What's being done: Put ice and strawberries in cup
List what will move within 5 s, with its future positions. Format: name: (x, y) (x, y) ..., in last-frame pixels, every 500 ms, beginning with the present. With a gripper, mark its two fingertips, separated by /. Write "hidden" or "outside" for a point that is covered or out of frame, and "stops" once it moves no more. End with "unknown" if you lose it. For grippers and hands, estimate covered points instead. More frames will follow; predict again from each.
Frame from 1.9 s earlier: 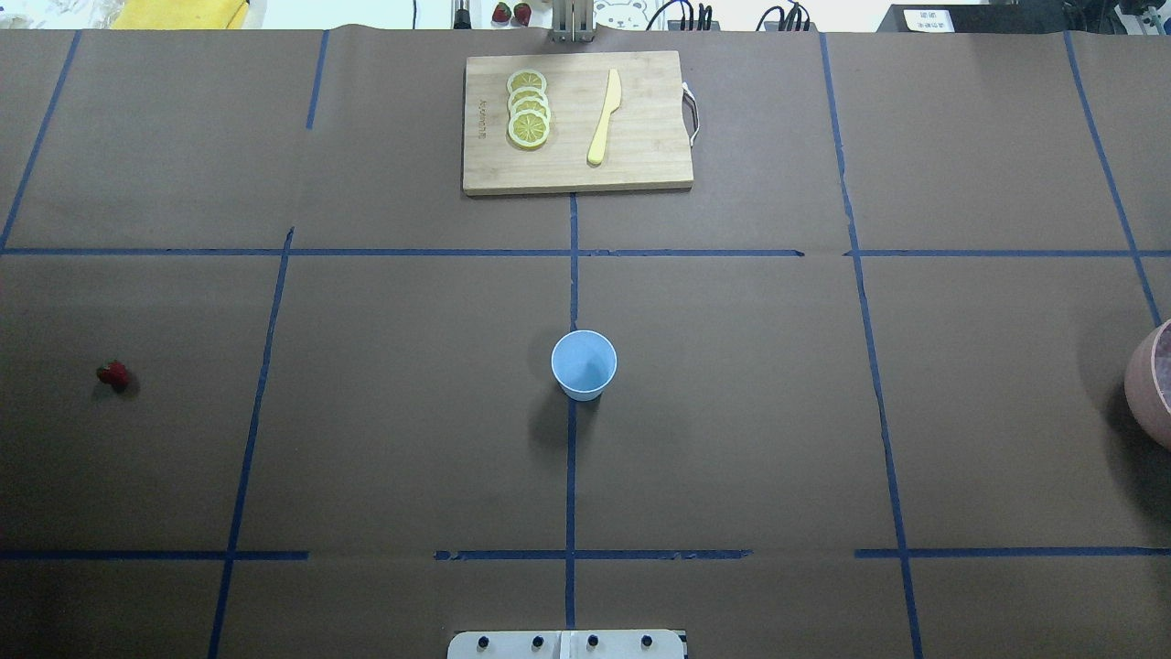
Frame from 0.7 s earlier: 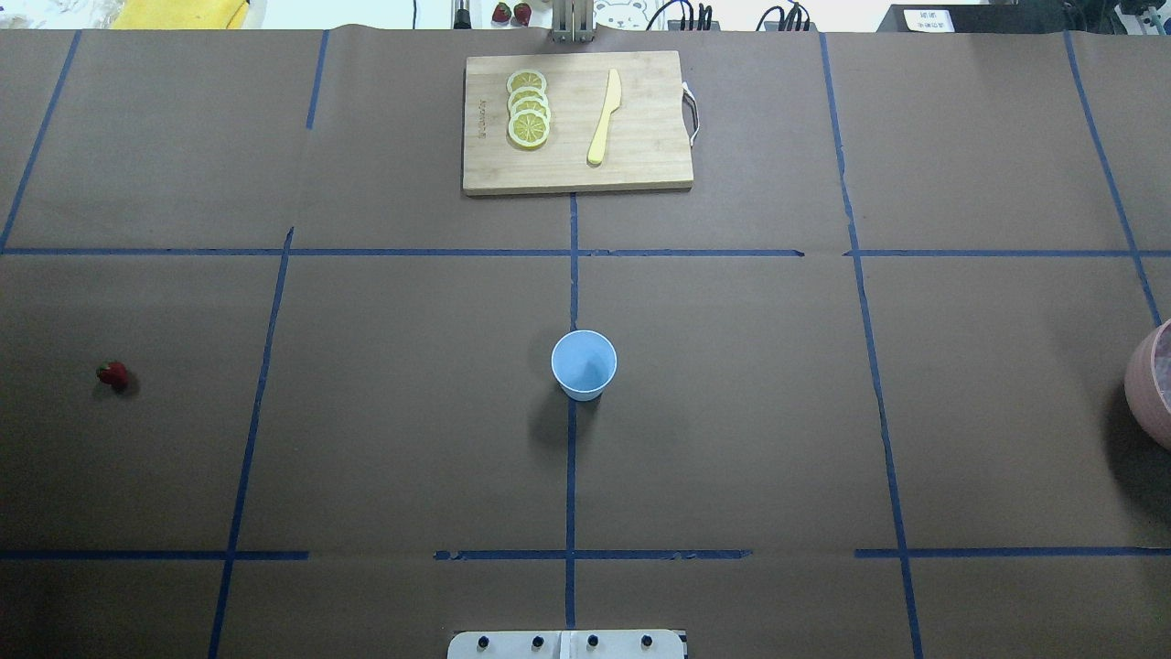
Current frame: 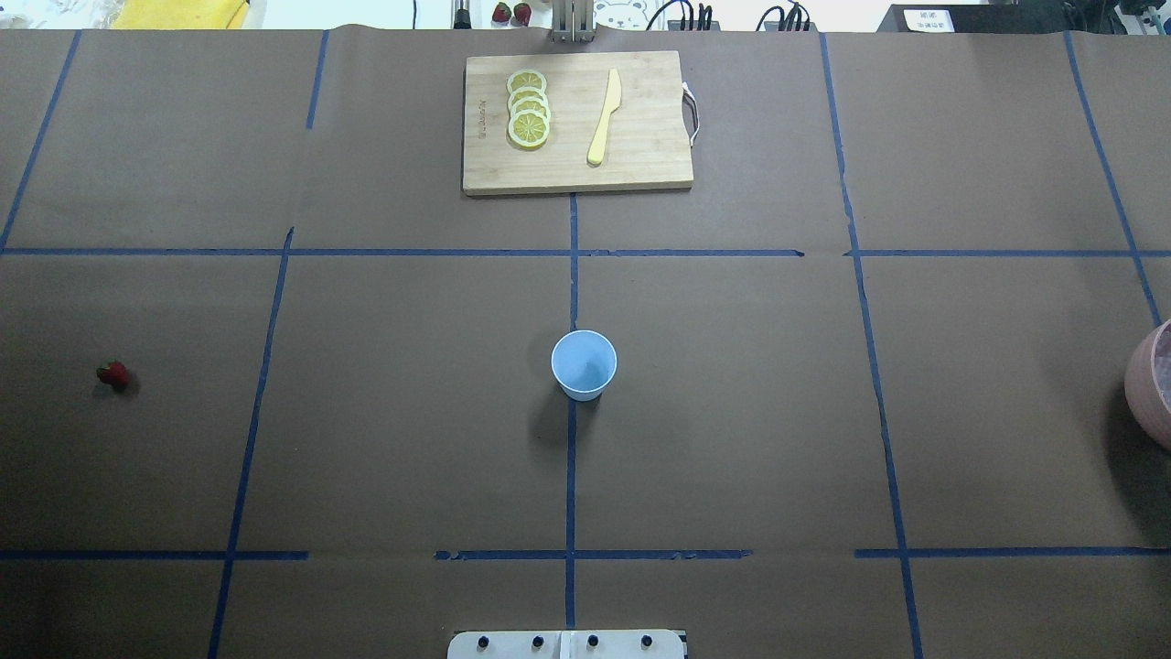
clear ice cube: hidden hidden hidden hidden hidden hidden hidden hidden (1116, 247) (969, 269) (773, 297)
robot's right gripper: outside outside outside outside outside outside outside outside (1132, 242)/(1149, 240) (946, 237)/(963, 237) (758, 287)/(777, 286)

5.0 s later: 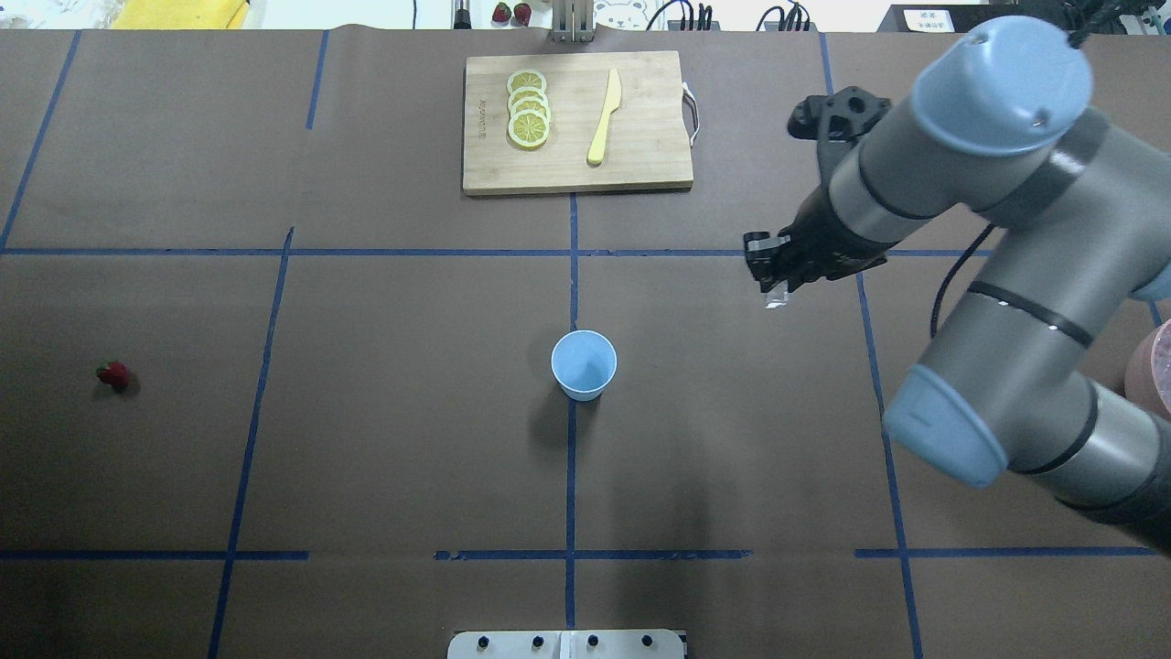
clear ice cube: (776, 297) (695, 323) (615, 350) (592, 363) (591, 371) stops
robot's right gripper: (764, 285)/(782, 285) (636, 319)/(655, 320) (591, 334)/(609, 334) (582, 350)/(600, 351) (565, 347)/(614, 349) (568, 309)/(645, 312) (704, 250)/(780, 241) (928, 245)/(992, 217) (1130, 279)/outside outside outside

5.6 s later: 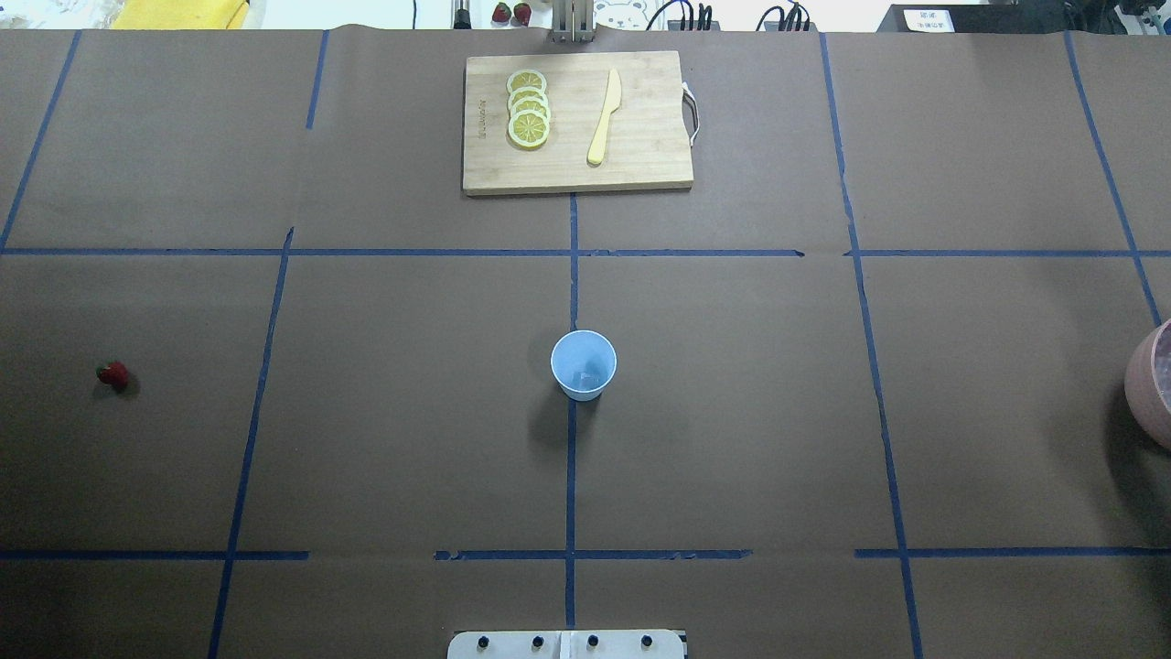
clear ice cube: hidden hidden hidden hidden hidden hidden hidden hidden hidden (1043, 284) (847, 284)
robot's right gripper: outside outside outside outside outside outside outside outside outside (1031, 270)/(1048, 268) (824, 275)/(843, 274)

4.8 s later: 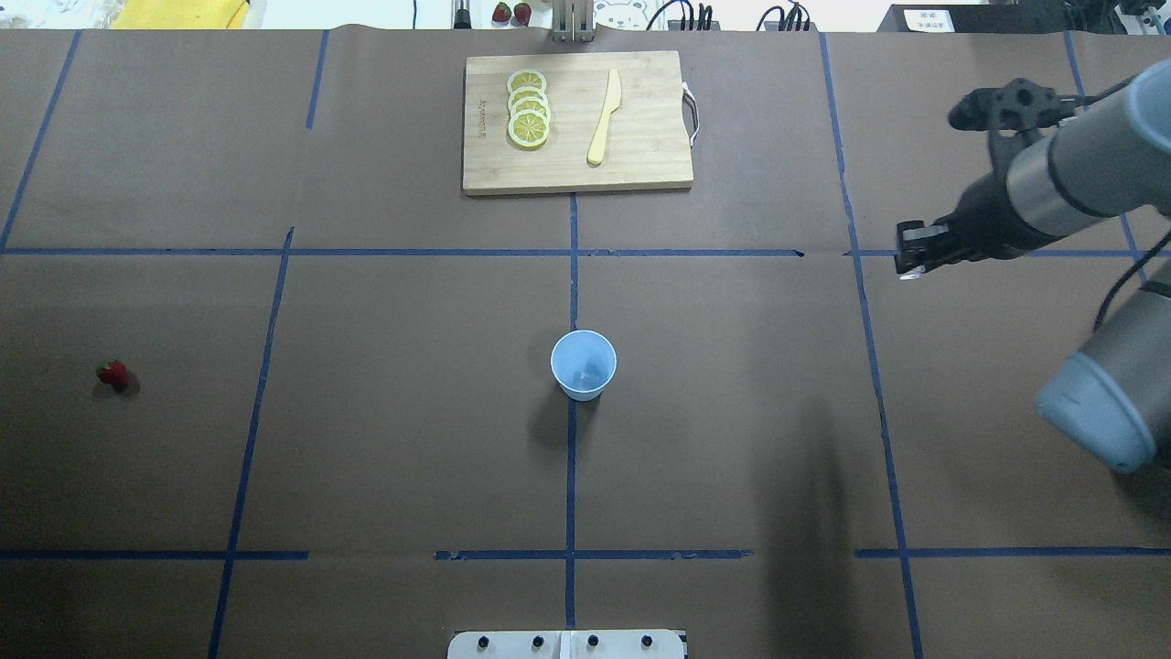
clear ice cube: (911, 273) (716, 304) hidden hidden (574, 379) stops
robot's right gripper: (890, 267)/(908, 266) (698, 298)/(718, 299) (594, 328)/(614, 329) (570, 356)/(589, 357) (566, 361)/(594, 362) (543, 354)/(618, 356) (608, 308)/(685, 303) (794, 273)/(869, 253) (1018, 260)/(1084, 231) (1155, 317)/outside outside

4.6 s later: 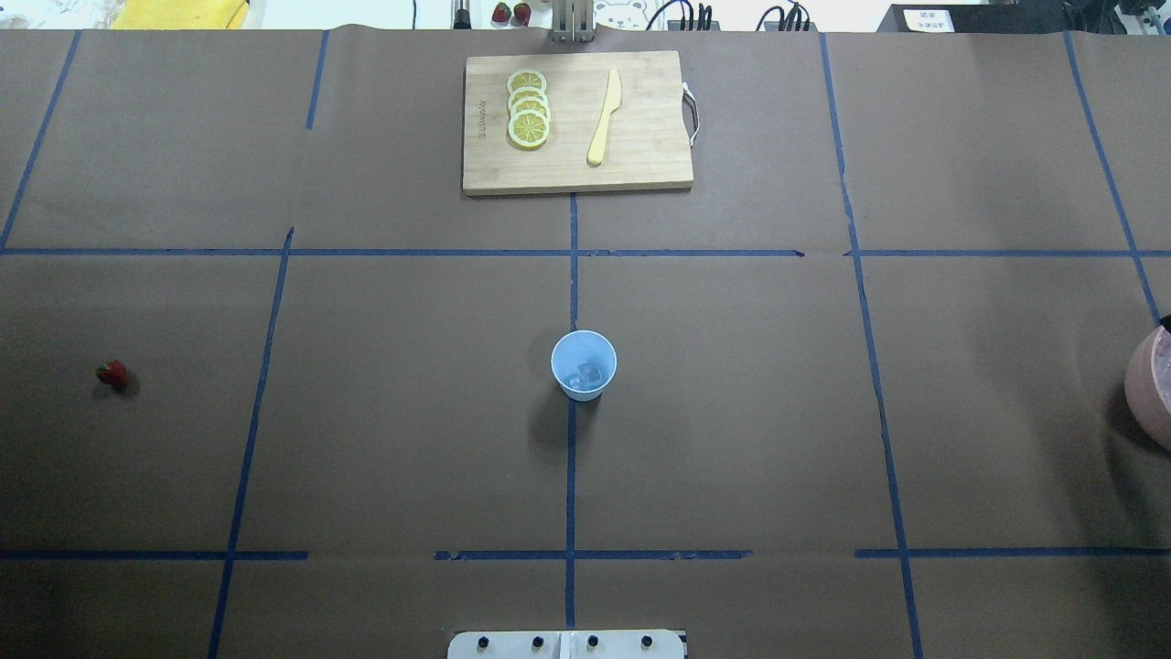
clear ice cube: hidden hidden hidden hidden hidden hidden hidden hidden hidden (1101, 200) (851, 245)
robot's right gripper: (1163, 326)/outside outside outside outside outside outside outside outside outside (1123, 210)/(1143, 206) (833, 249)/(853, 248)

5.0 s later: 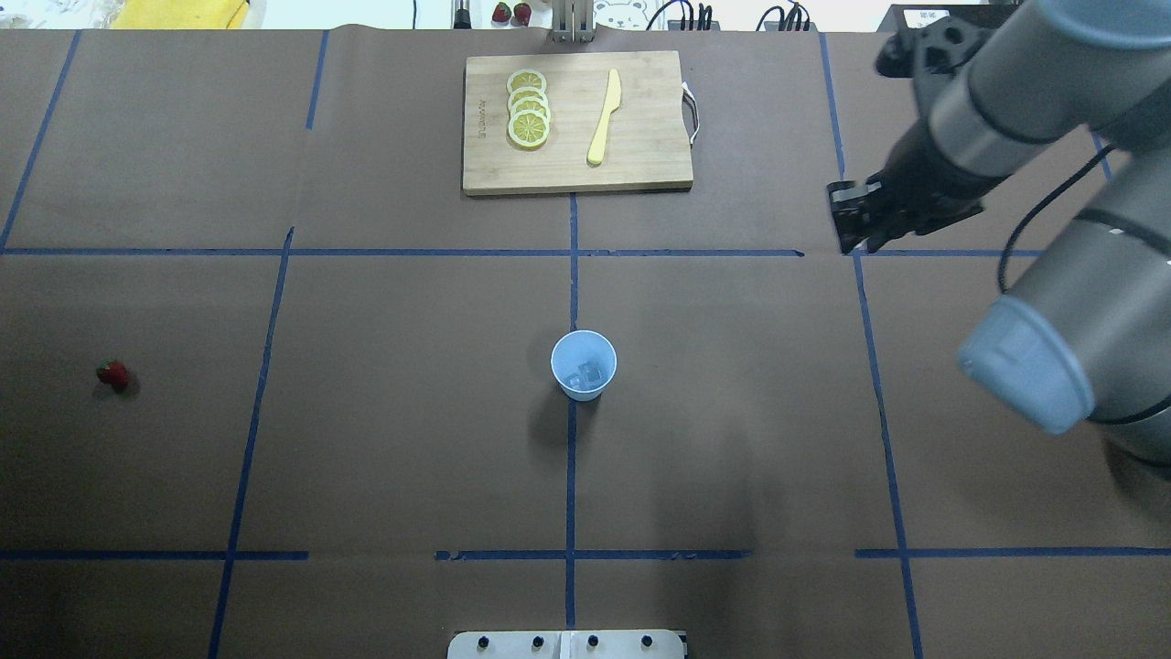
clear ice cube: (858, 243) (635, 298) hidden hidden (582, 378) stops
robot's right gripper: (842, 247)/(862, 246) (612, 301)/(632, 302) (555, 352)/(574, 353) (565, 360)/(585, 361) (544, 357)/(606, 360) (574, 294)/(655, 296) (760, 199)/(839, 188) (1032, 154)/(1103, 130) outside outside outside

